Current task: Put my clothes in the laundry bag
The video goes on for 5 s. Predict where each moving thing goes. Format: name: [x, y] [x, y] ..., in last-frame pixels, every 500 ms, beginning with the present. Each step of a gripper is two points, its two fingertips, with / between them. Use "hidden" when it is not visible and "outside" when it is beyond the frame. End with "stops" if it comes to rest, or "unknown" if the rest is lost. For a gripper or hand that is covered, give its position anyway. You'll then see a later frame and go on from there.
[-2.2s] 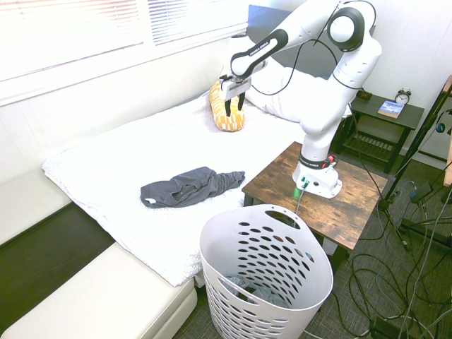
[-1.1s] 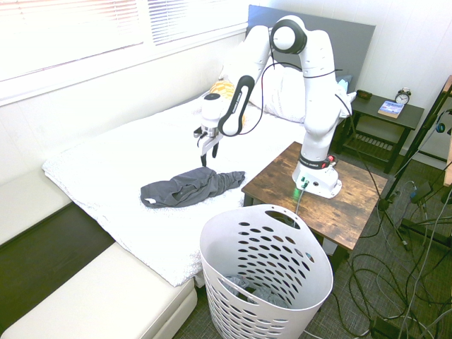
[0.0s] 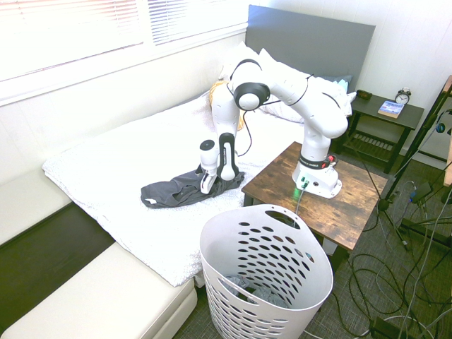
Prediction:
dark grey garment: [191, 189] [192, 189] [192, 189] [192, 189] [195, 184] [197, 180] [206, 186] [235, 219] [264, 253] [262, 271] [245, 275]
robot gripper: [208, 196]/[215, 186] [208, 193]/[214, 186] [209, 191]/[213, 186] [210, 188]/[212, 185] [207, 167]/[209, 165] [205, 147]/[207, 144] [212, 143]/[214, 140] [246, 183]/[248, 179] [279, 223]/[281, 219] [283, 234]/[283, 225] [256, 221]/[256, 207]

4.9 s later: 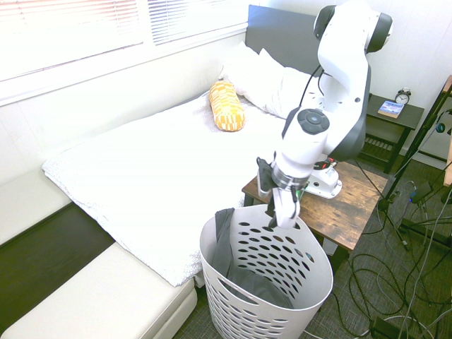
dark grey garment: [245, 275] [245, 275] [245, 275] [245, 275] [245, 276] [246, 276] [246, 277] [245, 276] [244, 269] [255, 272] [257, 284]
robot gripper: [271, 227]/[269, 214] [222, 205]/[228, 191] [213, 205]/[225, 191] [213, 212]/[228, 201] [213, 217]/[231, 209] [216, 220]/[234, 211] [220, 218]/[232, 212] [223, 214]/[228, 211] [220, 203]/[225, 201] [253, 219]/[256, 215] [245, 225]/[250, 217]

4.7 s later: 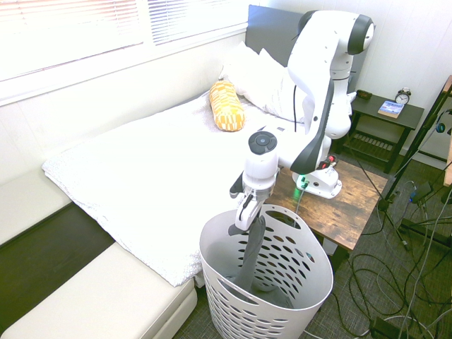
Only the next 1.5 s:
dark grey garment: [255, 274] [258, 289] stops
robot gripper: [254, 222]/[256, 218] [241, 226]/[247, 217] [210, 189]/[220, 178] [216, 147]/[229, 138]

